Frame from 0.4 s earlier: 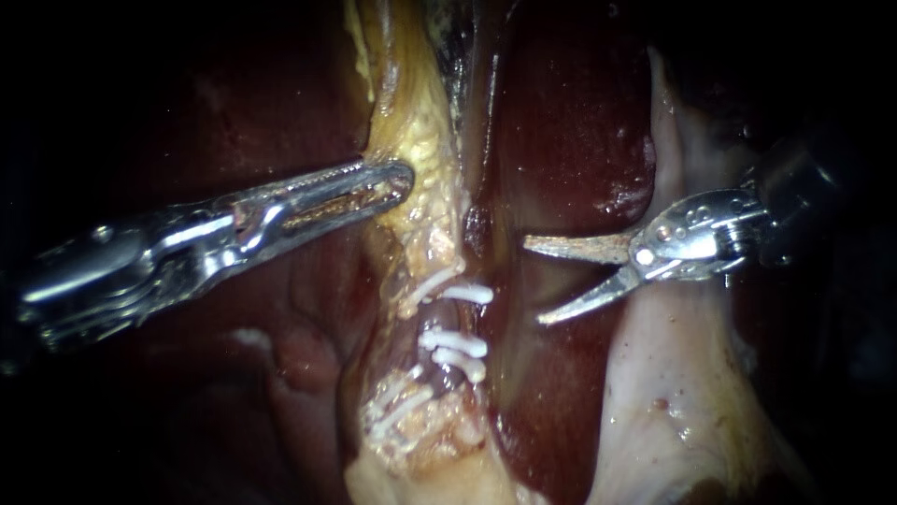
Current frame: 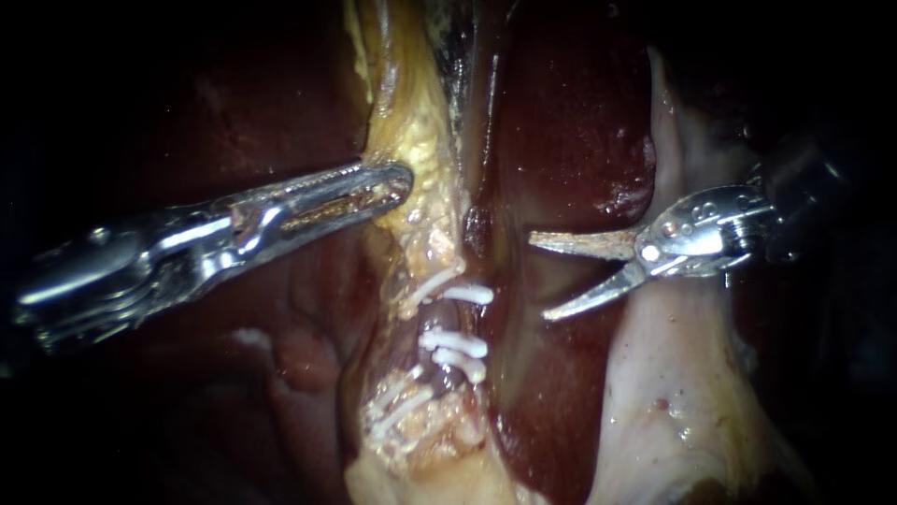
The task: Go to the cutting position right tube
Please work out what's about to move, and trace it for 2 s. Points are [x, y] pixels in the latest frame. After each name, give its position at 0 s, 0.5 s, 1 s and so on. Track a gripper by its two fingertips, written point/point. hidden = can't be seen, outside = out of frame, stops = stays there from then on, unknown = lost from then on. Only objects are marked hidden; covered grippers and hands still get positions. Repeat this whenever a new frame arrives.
yellowish gallbladder with clipped tubes: [425, 182] [378, 175] [353, 171] stops
left gripper: [412, 175]/[409, 189] [299, 133]/[294, 150] [261, 146]/[256, 166] stops
right gripper: [530, 237]/[545, 316] [474, 295]/[478, 366] [437, 310]/[451, 372] [423, 306]/[415, 365] [392, 314]/[390, 370]

